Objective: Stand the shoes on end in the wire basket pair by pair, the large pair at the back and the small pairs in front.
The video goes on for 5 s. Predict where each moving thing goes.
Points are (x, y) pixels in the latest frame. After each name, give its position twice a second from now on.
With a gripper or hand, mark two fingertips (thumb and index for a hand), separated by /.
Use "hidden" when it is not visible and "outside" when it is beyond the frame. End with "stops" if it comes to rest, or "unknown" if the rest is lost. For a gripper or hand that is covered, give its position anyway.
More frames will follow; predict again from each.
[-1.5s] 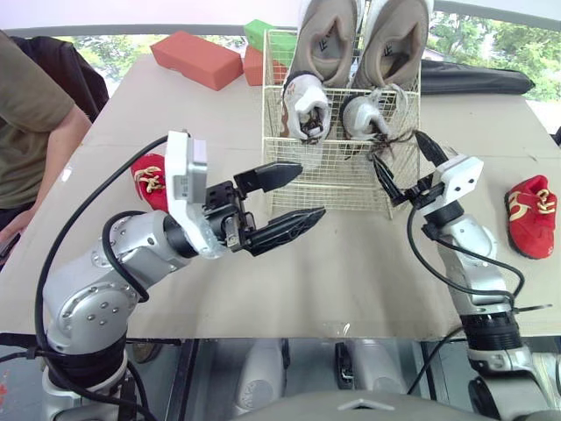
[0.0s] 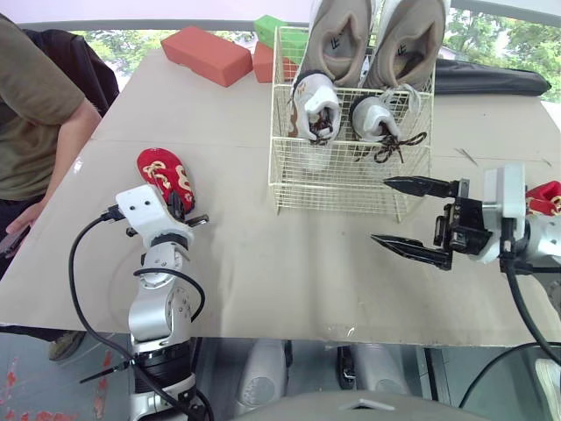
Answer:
small red shoe: (163, 183) (238, 194) (314, 204) (351, 207) (363, 204) (330, 105) (309, 102) (293, 105) (290, 125) (294, 147) (298, 156)
left gripper: (170, 191)/(176, 191) (224, 188)/(226, 194) (279, 185)/(276, 198) (309, 156)/(303, 184) (323, 109)/(314, 159) (271, 108)/(290, 115) (278, 111)/(289, 116) (279, 115)/(285, 122) (276, 126)/(288, 147) (280, 139)/(296, 173) (280, 139)/(288, 177)
right gripper: (383, 182)/(370, 236) (387, 141)/(375, 195) (391, 100)/(380, 154) (382, 116)/(374, 154) (365, 169)/(359, 182) (364, 95)/(358, 111) (368, 94)/(349, 123) (393, 122)/(364, 168) (430, 167)/(397, 227) (450, 175)/(414, 226) (489, 181)/(444, 217)

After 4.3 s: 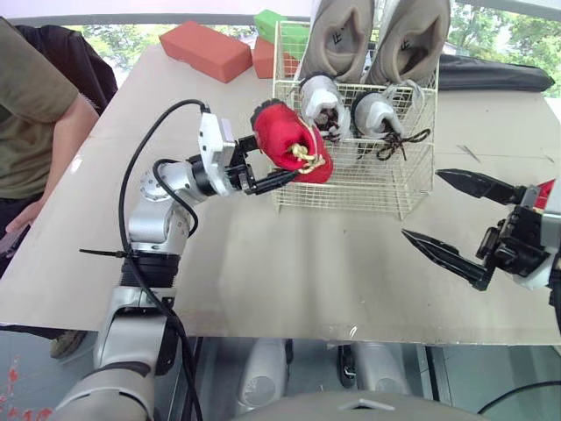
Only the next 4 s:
small red shoe: (293, 143) (296, 152) (300, 158) (288, 158) stops
small red shoe: (541, 217) (541, 217) (541, 217) (541, 217) (541, 217) (487, 190) (433, 163) (386, 146) (373, 162)
left gripper: (280, 139)/(300, 172) (280, 139)/(292, 175) (291, 142)/(295, 182) (374, 195)/(384, 253) (367, 197)/(373, 259) (333, 191)/(344, 244) (299, 185)/(314, 229) (272, 181)/(291, 217) (271, 185)/(293, 216)
right gripper: (435, 172)/(401, 230) (474, 179)/(432, 221) (523, 184)/(473, 208) outside (542, 206)/(537, 211) (496, 189)/(486, 193) (451, 172)/(434, 175) (414, 165)/(389, 173) (414, 193)/(374, 221)
person's hand: (5, 230)/(8, 244) (6, 229)/(9, 243) (10, 227)/(11, 242) (1, 239)/(4, 249) stops

